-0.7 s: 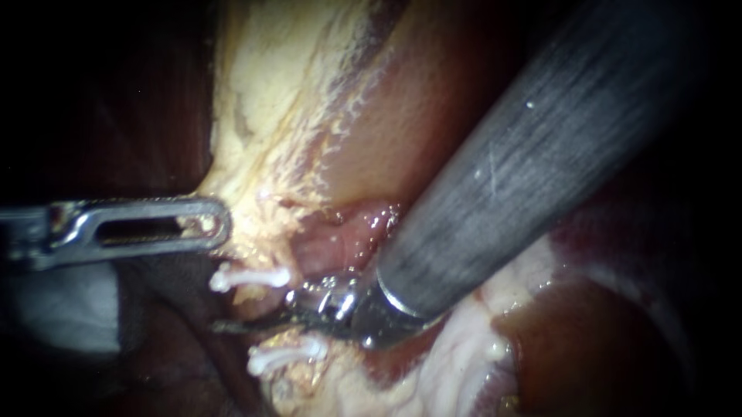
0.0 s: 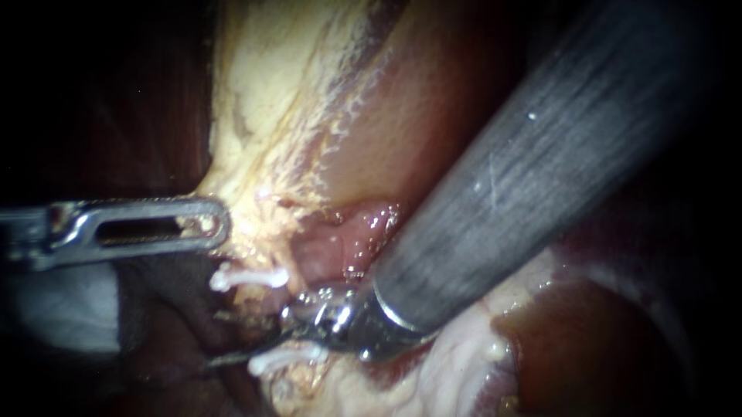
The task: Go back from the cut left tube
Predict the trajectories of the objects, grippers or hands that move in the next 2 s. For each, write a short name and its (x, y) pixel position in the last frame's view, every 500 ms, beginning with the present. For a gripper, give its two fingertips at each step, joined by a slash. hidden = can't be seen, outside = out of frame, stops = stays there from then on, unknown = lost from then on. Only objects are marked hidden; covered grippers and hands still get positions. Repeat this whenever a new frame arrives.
pale yellow gallbladder: (286, 118) (285, 118) (284, 117) (300, 118) (319, 119)
left gripper: (228, 220)/(223, 228) (228, 220)/(222, 228) (227, 219)/(222, 227) (250, 220)/(244, 228) (277, 221)/(271, 230)
right gripper: (208, 363)/(210, 367) (276, 332)/(285, 367) (344, 301)/(361, 367) (402, 262)/(419, 337) (457, 221)/(474, 298)

